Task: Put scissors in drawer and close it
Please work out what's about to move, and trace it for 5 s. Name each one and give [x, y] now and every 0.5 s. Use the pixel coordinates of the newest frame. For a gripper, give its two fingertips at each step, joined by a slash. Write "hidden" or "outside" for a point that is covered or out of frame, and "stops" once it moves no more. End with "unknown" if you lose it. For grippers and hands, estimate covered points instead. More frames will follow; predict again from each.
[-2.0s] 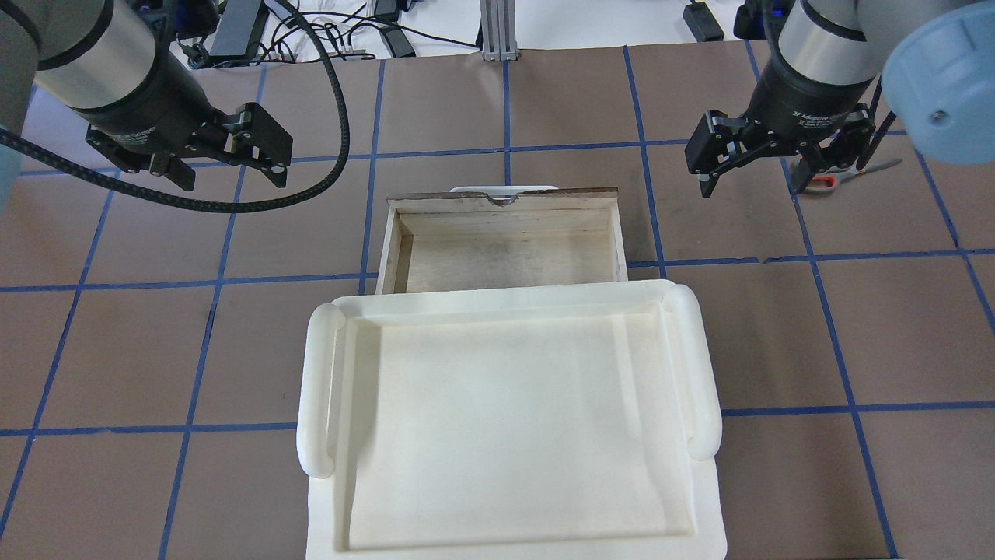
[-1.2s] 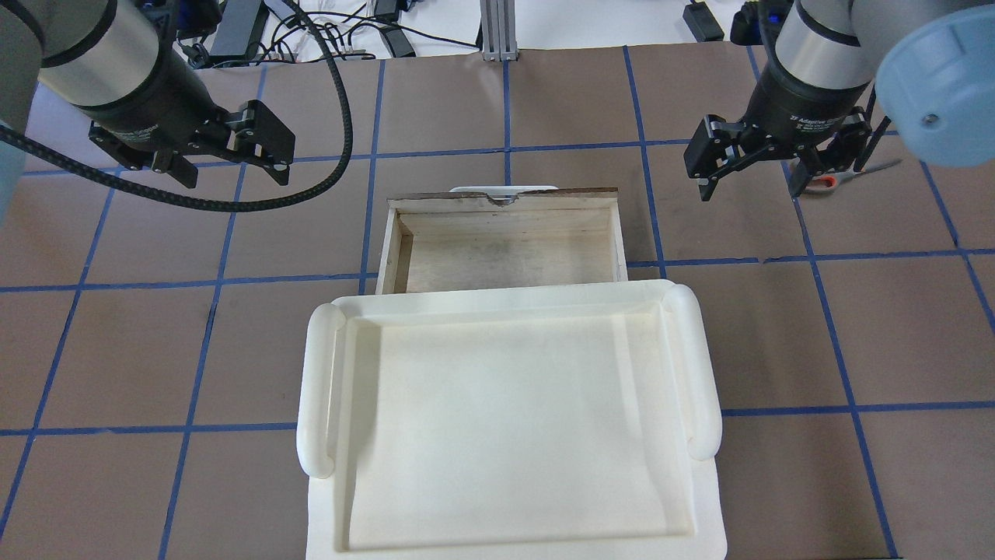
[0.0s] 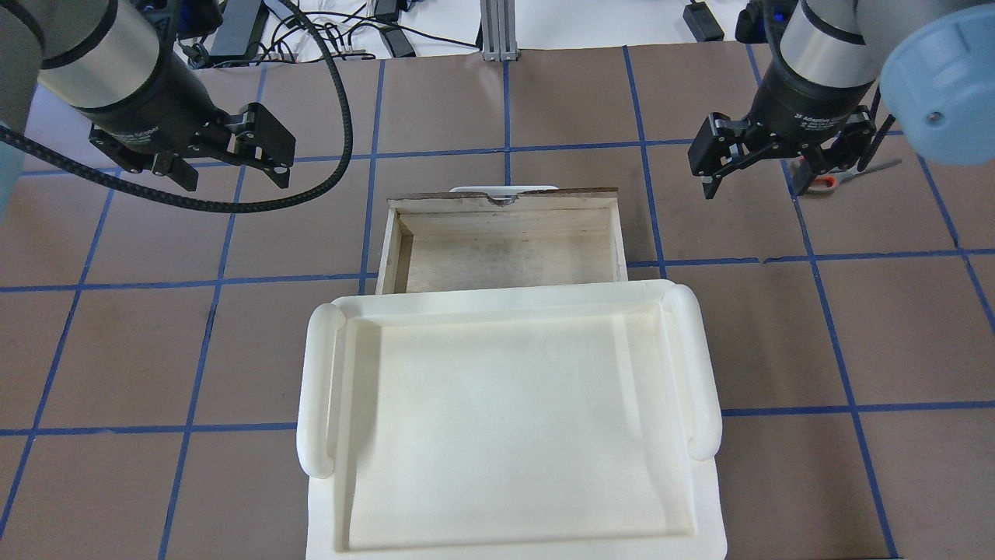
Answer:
right gripper: [709, 198]/[798, 194] [777, 191]/[853, 174] [816, 187]/[872, 166] [838, 184]/[870, 166] [850, 189]/[870, 165] [873, 191]/[887, 162] [880, 190]/[892, 160] [871, 189]/[881, 159] [863, 189]/[873, 160] [859, 190]/[867, 163] [862, 184]/[865, 169]

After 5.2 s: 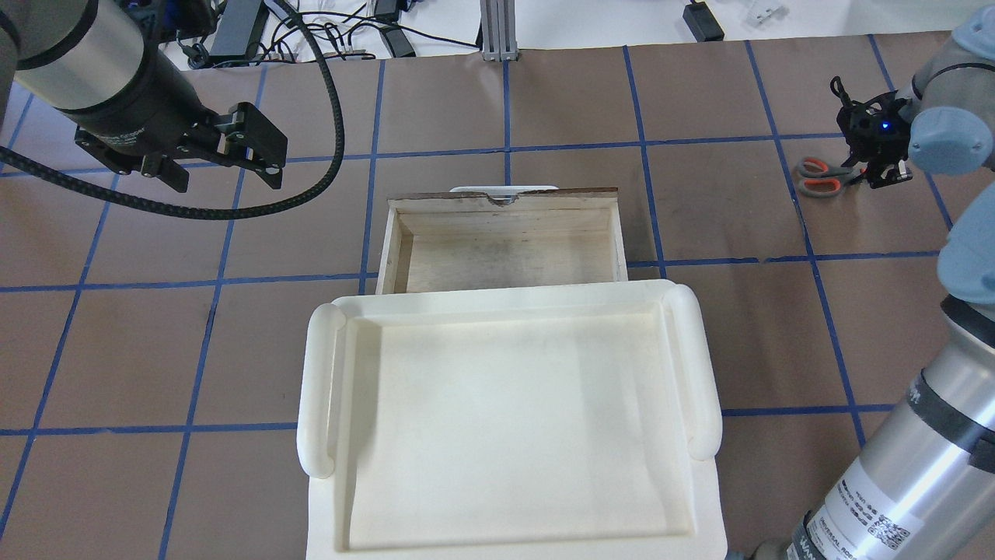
orange and grey scissors: [844, 176] [852, 159] [859, 143] [803, 143] [693, 156] [603, 177] [548, 212] [509, 238] [497, 254] stops
left gripper: [182, 191]/[277, 187] [181, 191]/[276, 187] [181, 191]/[275, 188] [180, 191]/[275, 187] [180, 190]/[275, 186] [181, 190]/[276, 186] [181, 191]/[276, 187] [182, 191]/[277, 188] [181, 191]/[276, 188] [180, 191]/[275, 187] [210, 171]/[300, 167]
right gripper: [863, 182]/[864, 171] [867, 166]/[868, 155] [870, 150]/[872, 139] [813, 151]/[814, 140] [705, 165]/[704, 153] [615, 187]/[613, 174] [557, 222]/[556, 208] [514, 248]/[513, 235] [498, 263]/[496, 245] [497, 257]/[497, 230] [548, 202]/[585, 168]

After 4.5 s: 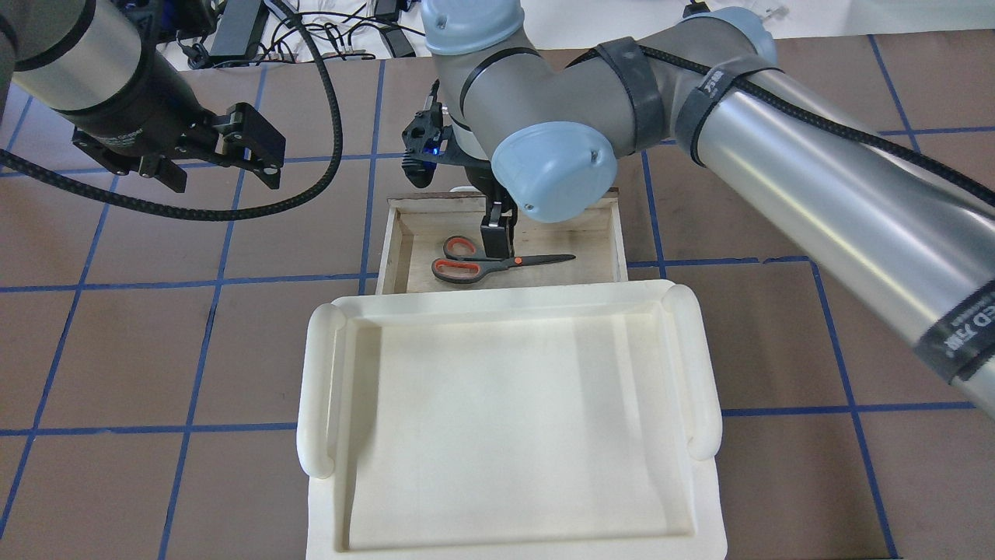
left gripper: [180, 191]/[275, 187] [210, 171]/[300, 167] [264, 152]/[348, 146] [362, 133]/[439, 126] [421, 134]/[492, 127] [445, 145]/[512, 142] [458, 157]/[521, 155] [471, 175]/[531, 174] [474, 184]/[532, 182] stops
right gripper: [497, 257]/[497, 230] [548, 202]/[585, 168] [606, 167]/[671, 133] [677, 165]/[756, 145] [709, 166]/[793, 152] [736, 168]/[822, 159] [746, 169]/[832, 164] stops

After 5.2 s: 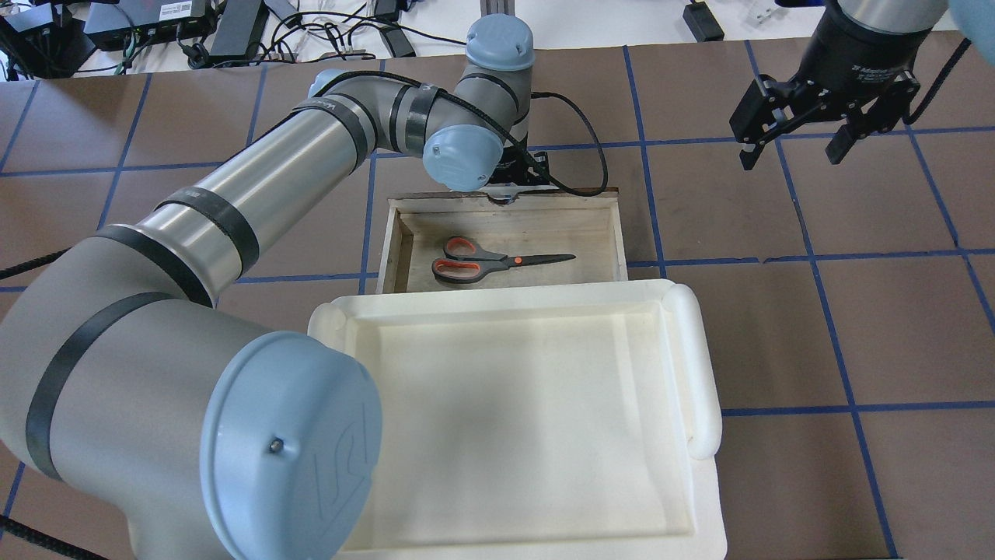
orange and grey scissors: [497, 260] [493, 265] [493, 275] [493, 285] [492, 297] [488, 311] hidden hidden hidden hidden hidden
wooden drawer with white handle: [504, 246] [499, 250] [499, 259] [498, 268] [497, 279] [498, 307] [504, 334] hidden hidden hidden hidden
left gripper: [470, 191]/[529, 190] [468, 196]/[530, 194] [465, 202]/[529, 200] [461, 208]/[528, 205] [458, 217]/[526, 214] [454, 245]/[525, 241] [455, 270]/[528, 267] [447, 267]/[520, 266] [438, 264]/[513, 265] [415, 248]/[493, 250] [352, 198]/[440, 197]
right gripper: [746, 168]/[833, 162] [749, 164]/[840, 159] [746, 163]/[839, 158] [743, 163]/[837, 158] [740, 165]/[835, 159] [733, 173]/[828, 166] [727, 180]/[822, 173] [725, 183]/[821, 177] stops

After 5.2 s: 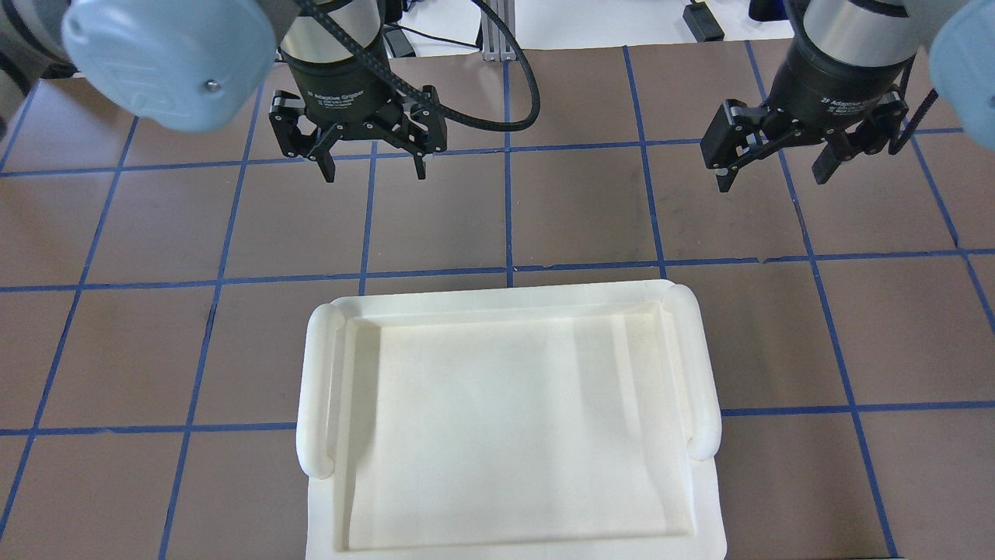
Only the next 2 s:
left gripper: [330, 180]/[421, 177] [307, 170]/[401, 167] [261, 159]/[354, 156] [247, 160]/[341, 157] [241, 163]/[336, 160]

